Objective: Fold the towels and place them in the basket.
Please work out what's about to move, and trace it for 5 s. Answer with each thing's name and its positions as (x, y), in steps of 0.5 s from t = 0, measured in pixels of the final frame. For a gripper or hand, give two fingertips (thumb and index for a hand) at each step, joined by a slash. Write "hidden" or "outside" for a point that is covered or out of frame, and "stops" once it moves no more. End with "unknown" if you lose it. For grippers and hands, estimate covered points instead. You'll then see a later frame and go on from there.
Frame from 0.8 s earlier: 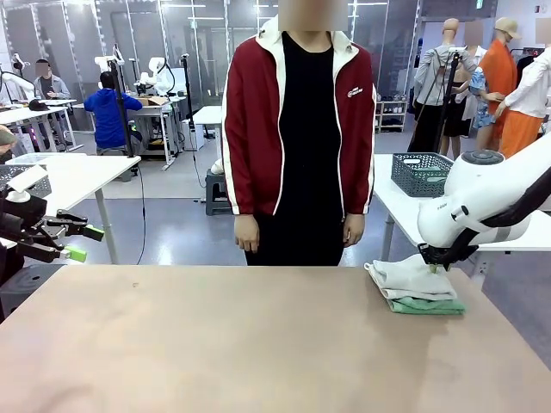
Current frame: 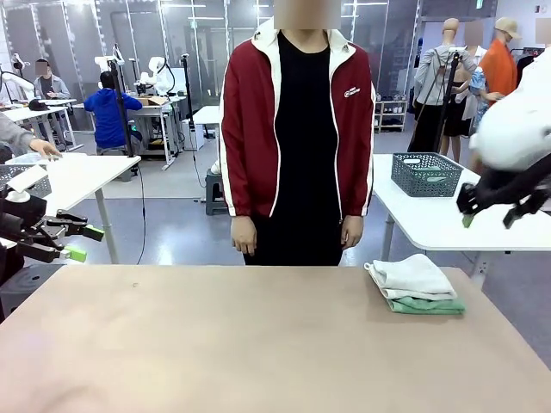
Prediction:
white towel: (412, 278) (412, 278) (412, 278) (412, 278) (412, 278) (412, 278) (407, 274) (398, 250) (403, 203) (424, 172) (431, 164)
green towel: (422, 299) (422, 299) (422, 299) (422, 299) (422, 299) (422, 299) (419, 291) (415, 256) (416, 207) (427, 179) hidden
hand on the left: (255, 249)/(251, 255) (262, 247)/(259, 253) (269, 245)/(266, 251) (280, 246)/(277, 253) (263, 256)/(259, 262) (251, 266)/(246, 273) (243, 269)/(238, 277) (268, 273)/(262, 281) (308, 266)/(304, 275) (329, 251)/(332, 258) (339, 240)/(349, 245)
hand on the right: (342, 244)/(343, 250) (347, 244)/(348, 250) (352, 244)/(353, 250) (359, 245)/(359, 250) (369, 250)/(373, 254) (435, 260)/(450, 271) (421, 271)/(445, 274) (409, 232)/(428, 232) (411, 187)/(421, 185) (415, 166)/(424, 167) (415, 161)/(431, 159)
robot's right gripper: (505, 226)/(468, 224) outside/(509, 201) outside/(508, 209) stops

